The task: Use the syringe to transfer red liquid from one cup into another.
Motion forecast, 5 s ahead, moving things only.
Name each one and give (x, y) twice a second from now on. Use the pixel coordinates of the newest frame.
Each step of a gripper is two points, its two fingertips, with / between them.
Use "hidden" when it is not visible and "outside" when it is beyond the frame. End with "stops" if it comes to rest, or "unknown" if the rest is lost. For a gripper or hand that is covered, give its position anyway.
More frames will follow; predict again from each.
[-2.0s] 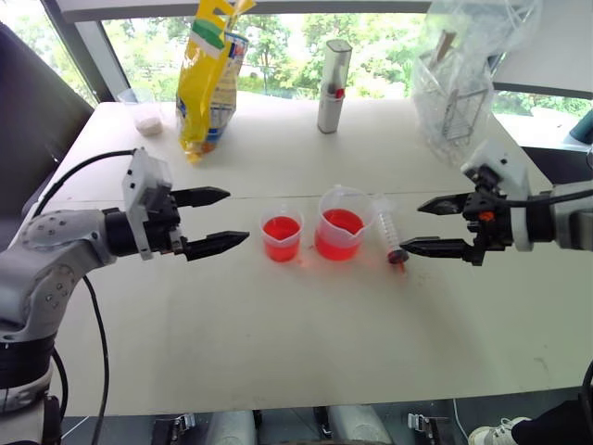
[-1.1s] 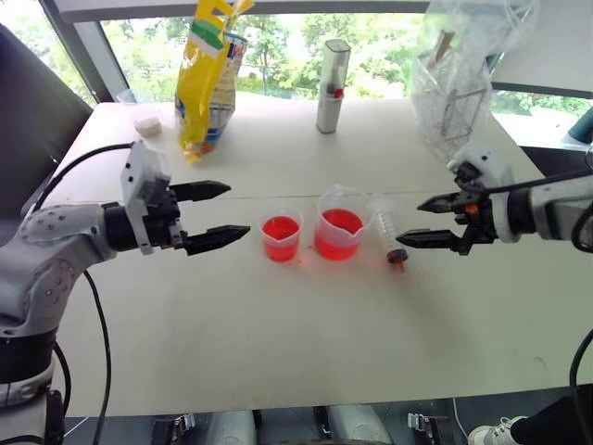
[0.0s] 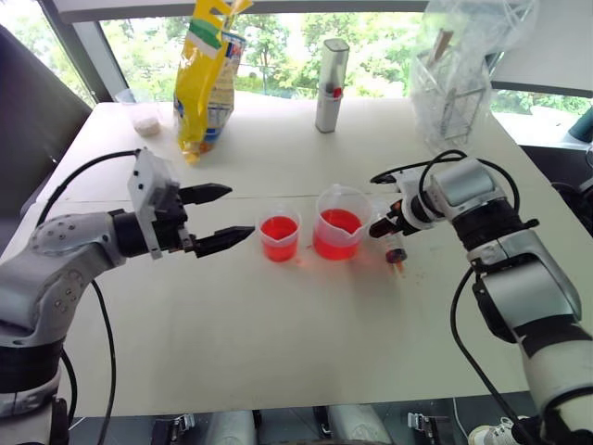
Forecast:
clear plastic syringe: (389, 233) (412, 211) (386, 109) (349, 176) (343, 185) (339, 188) (339, 189) (339, 189) (338, 188) stops
left gripper: (233, 189)/(256, 228) (233, 166)/(257, 206) (259, 104)/(280, 148) (300, 86)/(316, 133) (320, 95)/(337, 138) (337, 105)/(355, 144) (336, 130)/(347, 152) (339, 143)/(344, 149) (337, 138)/(341, 142) (333, 130)/(338, 135) (331, 119)/(336, 131)
right gripper: (382, 222)/(369, 233) (397, 196)/(388, 203) (390, 100)/(364, 107) (356, 166)/(330, 173) (351, 177)/(325, 186) (347, 181)/(322, 193) stops

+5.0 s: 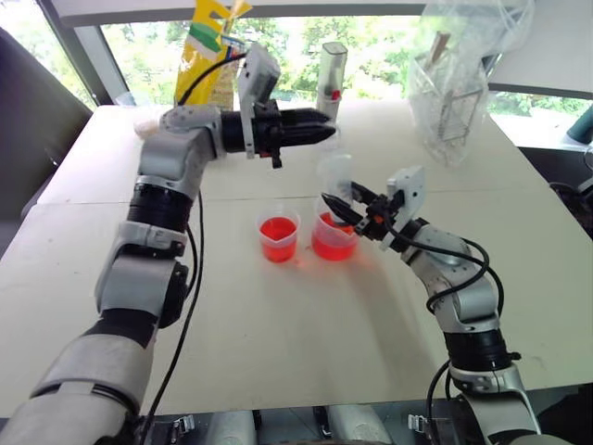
clear plastic syringe: (337, 184) (329, 185) (341, 135) (273, 119) (267, 168) (266, 171) (266, 174) (265, 170) (265, 165) (268, 150) (270, 159)
left gripper: (331, 118)/(336, 131) (289, 78)/(311, 113) (233, 113)/(255, 148) (207, 92)/(234, 129) (228, 74)/(251, 108) (260, 95)/(266, 107) (263, 106)/(266, 112) (262, 108)/(265, 115) (259, 109)/(268, 124) (249, 95)/(272, 129) (203, 83)/(234, 114)
right gripper: (346, 180)/(321, 193) (337, 184)/(313, 197) (348, 131)/(321, 146) (282, 120)/(252, 137) (276, 164)/(251, 181) (274, 169)/(250, 187) (274, 171)/(249, 189) (271, 165)/(247, 183) (272, 159)/(247, 177) (275, 142)/(250, 158) (277, 149)/(252, 164)

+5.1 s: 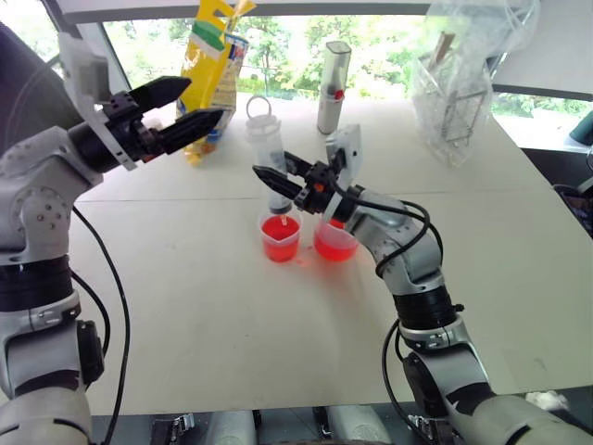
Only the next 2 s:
clear plastic syringe: (271, 162) (335, 162) (402, 170) (405, 217) (407, 236)
left gripper: (192, 81)/(224, 110) (215, 131)/(244, 164) (238, 174)/(263, 208) (243, 180)/(268, 214) (245, 181)/(270, 215)
right gripper: (277, 152)/(252, 167) (334, 154)/(318, 164) (393, 163)/(385, 168) (394, 205)/(387, 210) (397, 212)/(389, 218)

